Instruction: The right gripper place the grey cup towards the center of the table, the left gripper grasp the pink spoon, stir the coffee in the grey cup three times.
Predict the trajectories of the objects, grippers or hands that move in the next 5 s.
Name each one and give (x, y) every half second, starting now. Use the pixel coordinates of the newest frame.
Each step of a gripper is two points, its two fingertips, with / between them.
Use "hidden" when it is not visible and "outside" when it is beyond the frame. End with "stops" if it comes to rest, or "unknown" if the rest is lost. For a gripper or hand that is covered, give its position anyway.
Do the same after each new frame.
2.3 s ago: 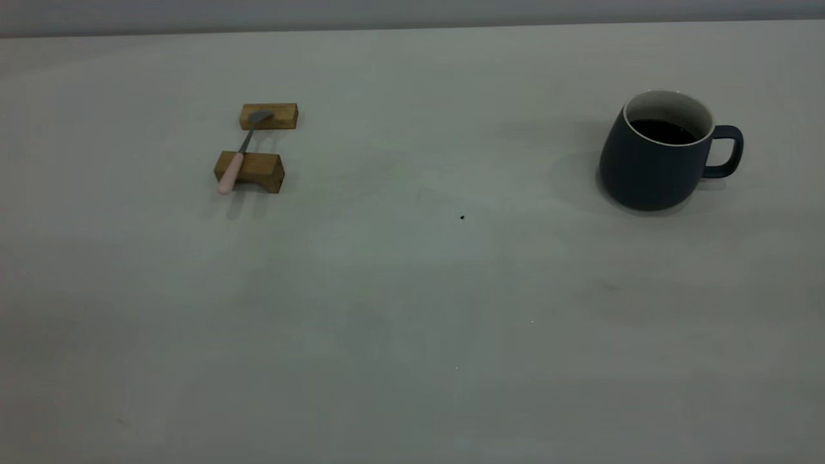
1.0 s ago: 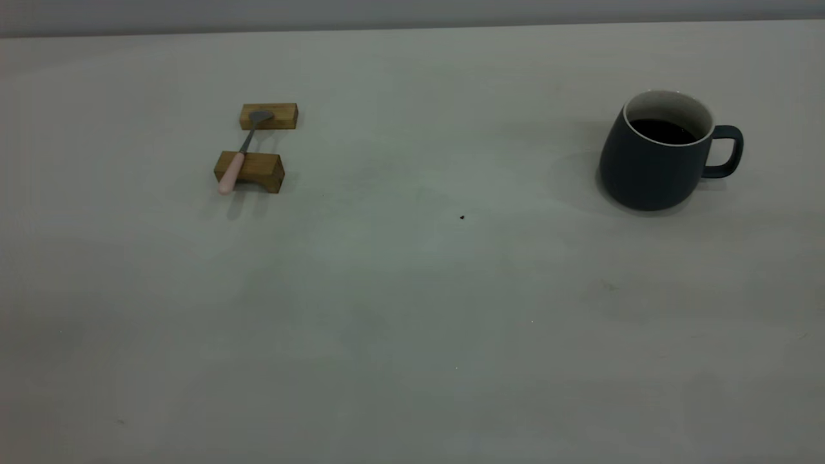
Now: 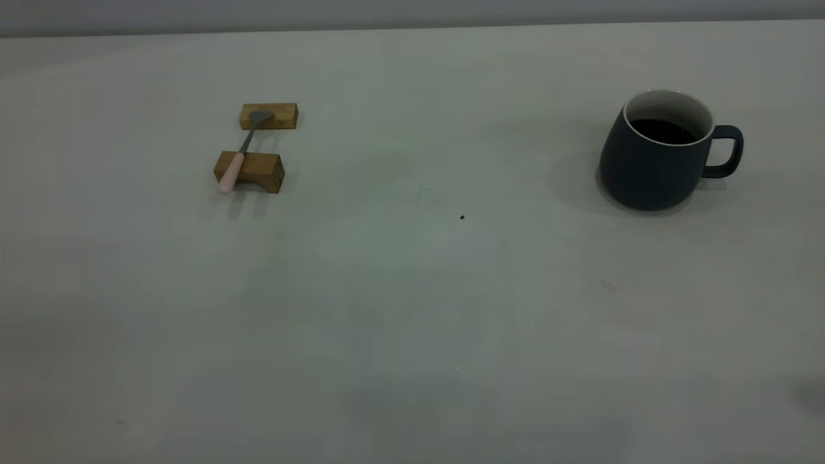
dark grey cup of coffee: (664, 151) (664, 151) (664, 151) (664, 151) (661, 150) (618, 155) (533, 168) (481, 168) (465, 165) stops
robot's right gripper: outside outside (774, 151)/(795, 93) (726, 160)/(732, 107) (714, 182)/(717, 132) (671, 183)/(672, 149) (580, 197)/(584, 163) (519, 200)/(530, 168) (498, 200)/(520, 164) (596, 67)/(647, 43) outside

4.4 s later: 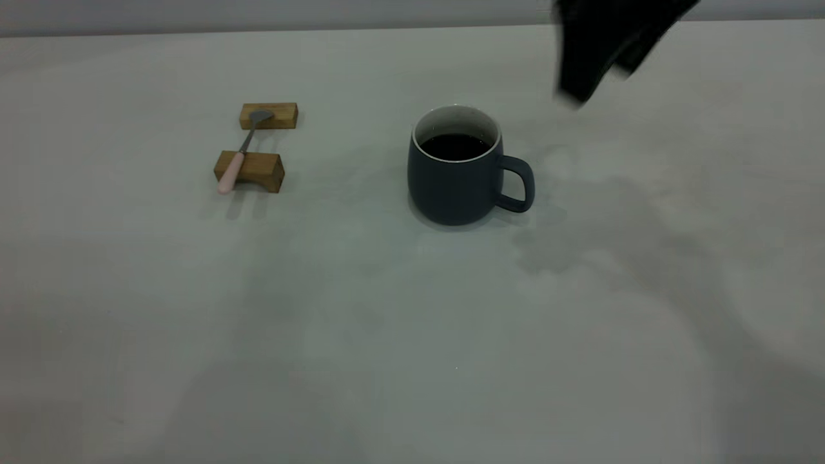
robot's left gripper: outside outside outside outside outside outside outside outside outside (70, 112)/(144, 108) (170, 173)/(232, 172)
robot's right gripper: (571, 96)/(617, 68) outside outside outside outside outside outside outside stops

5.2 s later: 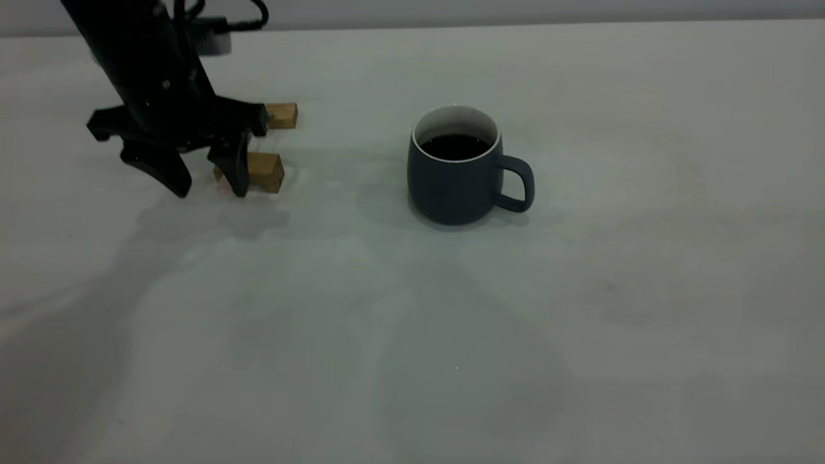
pink-handled spoon: (242, 152) (243, 150) (250, 91) (350, 26) (434, 65) (475, 110) (461, 118) (450, 127) (490, 137) (446, 149) (470, 143)
robot's left gripper: (187, 191)/(246, 190) (221, 199)/(249, 197) (239, 143)/(255, 140) outside outside (527, 71)/(530, 60) (532, 70)/(535, 58) (492, 81)/(496, 71) (534, 89)/(538, 77) (484, 109)/(488, 100) (529, 106)/(533, 96)

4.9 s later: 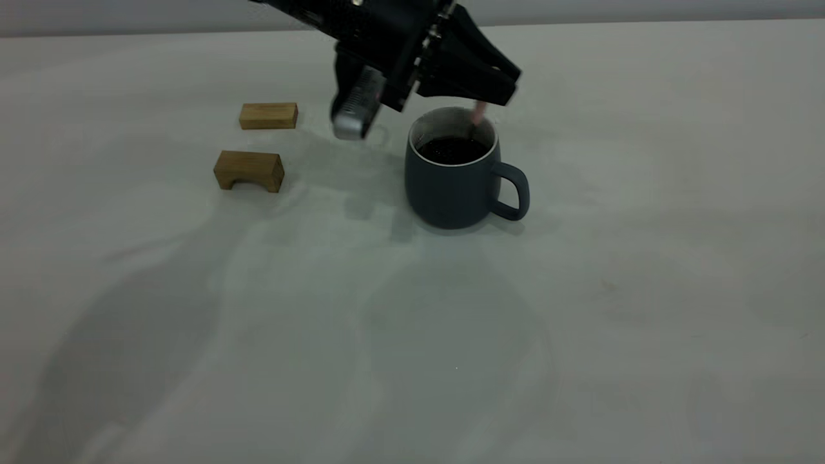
pink-handled spoon: (470, 140) (467, 152) (472, 142) (478, 143) (447, 150) (430, 144) stops
robot's left gripper: (514, 98)/(518, 88) (504, 117)/(508, 108) (496, 101)/(499, 93) (506, 97)/(510, 88) (472, 142)/(498, 103) (302, 10)/outside outside outside outside outside outside

